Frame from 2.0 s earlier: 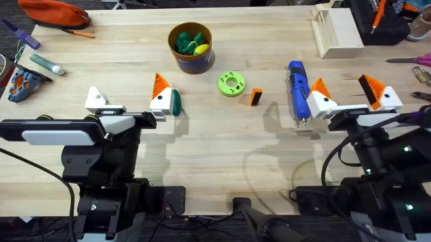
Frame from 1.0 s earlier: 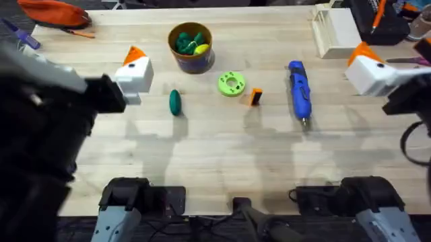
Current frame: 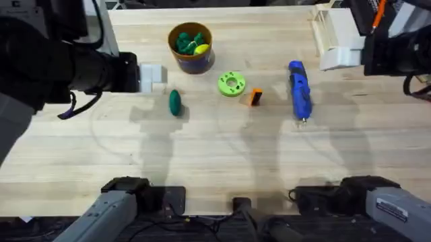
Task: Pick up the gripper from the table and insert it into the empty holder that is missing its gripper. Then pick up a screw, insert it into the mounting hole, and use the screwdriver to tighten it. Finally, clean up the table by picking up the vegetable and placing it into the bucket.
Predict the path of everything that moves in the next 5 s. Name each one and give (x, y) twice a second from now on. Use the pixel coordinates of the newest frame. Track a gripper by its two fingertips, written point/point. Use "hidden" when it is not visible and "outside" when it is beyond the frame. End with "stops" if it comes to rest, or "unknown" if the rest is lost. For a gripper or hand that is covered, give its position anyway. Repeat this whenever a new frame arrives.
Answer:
left gripper: (84, 77)/(152, 77) (132, 87)/(181, 95) (148, 95)/(184, 104) (155, 95)/(179, 103) (154, 73)/(180, 81) (113, 69)/(176, 73) (73, 75)/(158, 73) (56, 73)/(142, 71) (39, 72)/(127, 69) (56, 68)/(142, 71) (95, 62)/(176, 74)

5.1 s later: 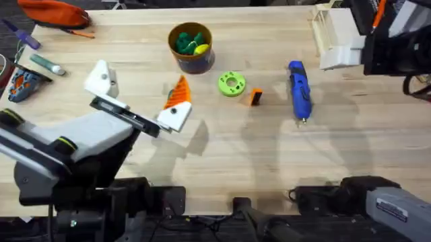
left gripper: (103, 61)/(183, 75) (130, 68)/(200, 92) (155, 76)/(215, 110) (171, 88)/(222, 129) (187, 99)/(228, 149) stops
right gripper: (331, 63)/(391, 63) (331, 63)/(391, 63) (331, 63)/(391, 63) (331, 63)/(391, 63) (331, 63)/(391, 63) (331, 63)/(391, 63) (331, 63)/(391, 63) (331, 63)/(391, 63) (331, 63)/(391, 63) (330, 64)/(389, 64) (313, 68)/(371, 69)

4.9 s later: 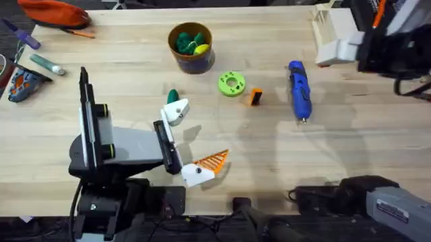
orange gripper finger: (256, 97) (256, 97) (256, 97) (256, 97) (256, 97) (256, 97) (256, 97) (256, 97) (257, 98) (262, 87) (264, 69)
right gripper: (325, 66)/(384, 67) (266, 75)/(319, 78) (241, 84)/(285, 87) (240, 92)/(277, 94) (239, 96)/(268, 98) (246, 97)/(267, 99) (249, 96)/(264, 97) (252, 96)/(263, 97) (254, 96)/(262, 98) (260, 86)/(267, 88) (264, 68)/(271, 72)

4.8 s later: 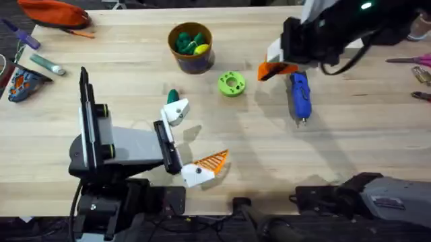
orange gripper finger: (269, 70) (257, 67) (245, 71) (241, 83) (241, 87) (238, 92) (221, 102) (215, 108) (211, 111) (206, 114) (203, 114)
right gripper: (268, 69)/(275, 73) (258, 66)/(265, 71) (254, 70)/(258, 75) (253, 81)/(257, 86) (252, 86)/(256, 90) (249, 90)/(253, 94) (231, 99)/(235, 103) (224, 104)/(228, 109) (220, 107)/(225, 112) (215, 109)/(220, 114) (212, 109)/(216, 114)

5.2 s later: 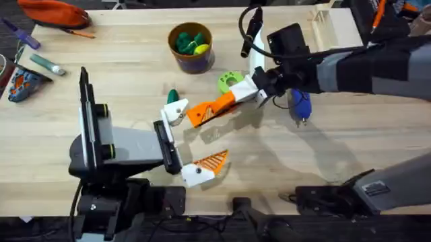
orange gripper finger: (203, 114) (202, 114) (201, 114) (200, 114) (199, 114) (197, 115) (197, 114) (197, 112) (194, 113) (192, 113) (189, 113)
right gripper: (211, 109)/(216, 114) (211, 108)/(215, 114) (210, 108)/(215, 114) (209, 108)/(214, 114) (208, 108)/(212, 114) (206, 108)/(211, 114) (206, 108)/(211, 114) (205, 106)/(210, 112) (202, 106)/(207, 113) (200, 107)/(204, 113) (197, 107)/(202, 113)

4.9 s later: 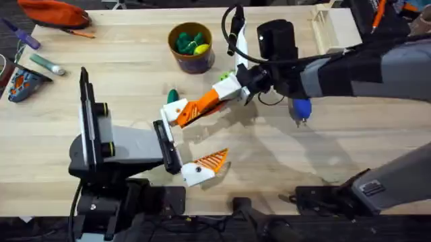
right gripper: (198, 108)/(203, 114) (194, 104)/(199, 112) (192, 105)/(197, 112) (191, 105)/(196, 113) (191, 106)/(195, 113) (191, 106)/(196, 114) (190, 105)/(195, 113) (189, 105)/(194, 113) (188, 104)/(195, 113) (187, 102)/(199, 114) (185, 98)/(205, 114)

